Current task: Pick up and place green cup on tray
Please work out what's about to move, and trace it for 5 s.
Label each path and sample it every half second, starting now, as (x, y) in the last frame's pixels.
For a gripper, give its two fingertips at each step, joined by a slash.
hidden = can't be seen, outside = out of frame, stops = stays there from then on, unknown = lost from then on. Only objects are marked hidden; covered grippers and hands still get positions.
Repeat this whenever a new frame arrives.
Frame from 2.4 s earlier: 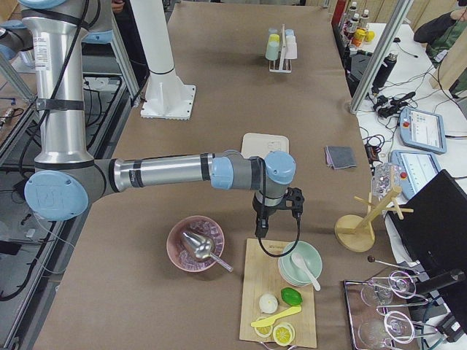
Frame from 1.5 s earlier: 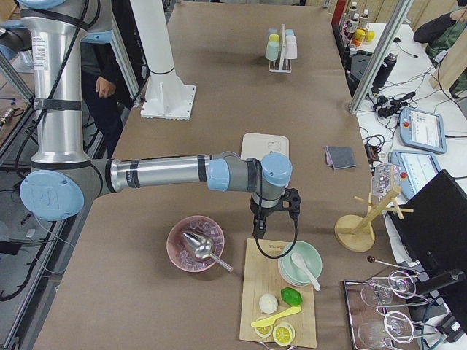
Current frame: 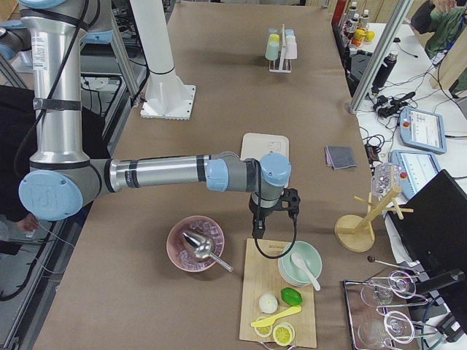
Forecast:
robot's left gripper: outside outside outside outside outside (261, 4)/(253, 10) (261, 10)/(252, 18) (264, 14)/(253, 23) (269, 20)/(257, 28) (272, 23)/(257, 28) (267, 32)/(252, 34)
robot's right gripper: (256, 210)/(255, 234) (255, 210)/(254, 234) (251, 207)/(251, 231) (259, 191)/(260, 214) (263, 182)/(263, 202) (267, 185)/(266, 205) (270, 176)/(268, 195) (263, 178)/(261, 196) (259, 178)/(258, 193) (259, 180)/(258, 190) (259, 184)/(259, 187)

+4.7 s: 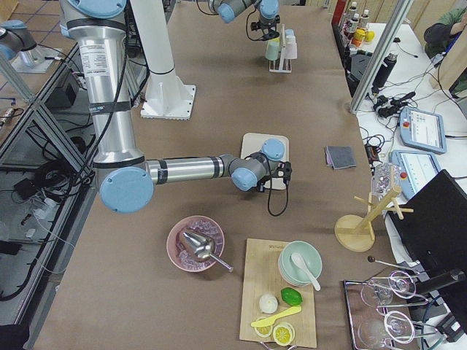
cream rectangular tray: (265, 161) (264, 161) (270, 157) (281, 146) (286, 132) (281, 118) (275, 109) (271, 108) stops
robot's left gripper: (270, 26)/(255, 30) (270, 33)/(254, 34) (273, 36)/(258, 35) (271, 45)/(257, 41) (271, 46)/(258, 41) (271, 48)/(258, 43) (270, 53)/(258, 47) (272, 54)/(260, 47) (274, 53)/(263, 47) (276, 53)/(265, 46) (279, 51)/(269, 45)
robot's right gripper: (259, 182)/(258, 189) (259, 186)/(259, 187) (265, 184)/(265, 185) (277, 173)/(277, 174) (286, 158)/(286, 159) (278, 143)/(278, 144) (272, 132)/(272, 133) (266, 132)/(266, 133) (266, 130)/(266, 131) (264, 129)/(264, 130) (265, 125)/(265, 126)

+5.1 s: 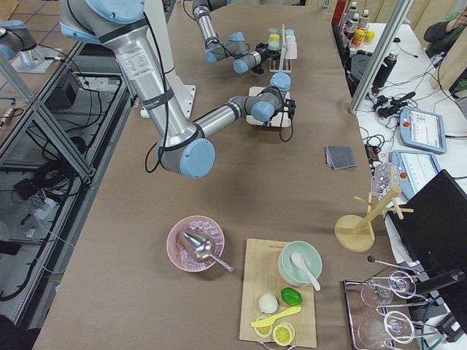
pale green cup: (273, 51) (274, 50) (274, 50) (274, 49) (274, 49) (273, 42) (271, 34) (268, 35) (264, 41) (269, 51) (273, 62)
robot's left gripper: (280, 50)/(269, 44) (281, 49)/(271, 43) (281, 49)/(272, 43) (281, 48)/(272, 42) (281, 47)/(273, 41) (281, 42)/(272, 37) (279, 32)/(270, 27) (270, 26)/(261, 26) (266, 34)/(259, 43) (271, 49)/(267, 60) (268, 69)/(266, 76)
robot's right gripper: (265, 125)/(265, 126) (265, 124)/(265, 124) (262, 123)/(262, 123) (262, 122)/(262, 123) (262, 122)/(262, 123) (262, 121)/(262, 122) (263, 121)/(263, 122) (262, 120)/(262, 124) (263, 112)/(264, 127) (270, 115)/(270, 130) (278, 123)/(278, 139)

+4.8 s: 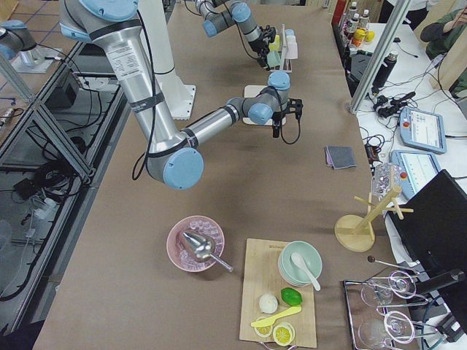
pale green cup: (273, 59) (272, 70) (270, 80) (267, 87) (269, 90) (272, 91) (274, 92) (272, 93) (268, 96) (265, 96) (264, 97)
robot's left gripper: (269, 62)/(268, 70) (269, 78)/(266, 84) (271, 83)/(268, 91) (267, 90)/(265, 98) (269, 95)/(268, 103) (274, 94)/(273, 102) (275, 94)/(275, 102) (273, 96)/(273, 104) (269, 99)/(269, 107) (265, 98)/(264, 108) (262, 92)/(258, 102)
robot's right gripper: (276, 121)/(276, 137) (279, 133)/(283, 148) (285, 162)/(293, 178) (281, 195)/(285, 218) (266, 222)/(264, 249) (268, 229)/(266, 256) (271, 219)/(267, 245) stops

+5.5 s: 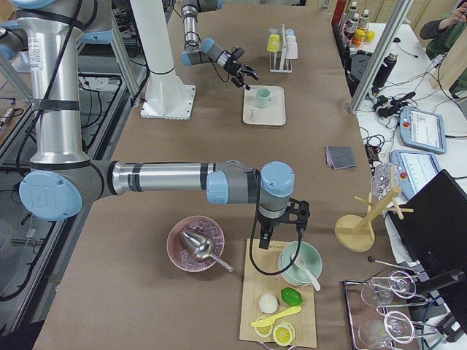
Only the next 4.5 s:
robot's left gripper: (257, 81)/(250, 90) (272, 67)/(263, 75) (298, 34)/(293, 44) outside/(296, 5) outside outside outside stops

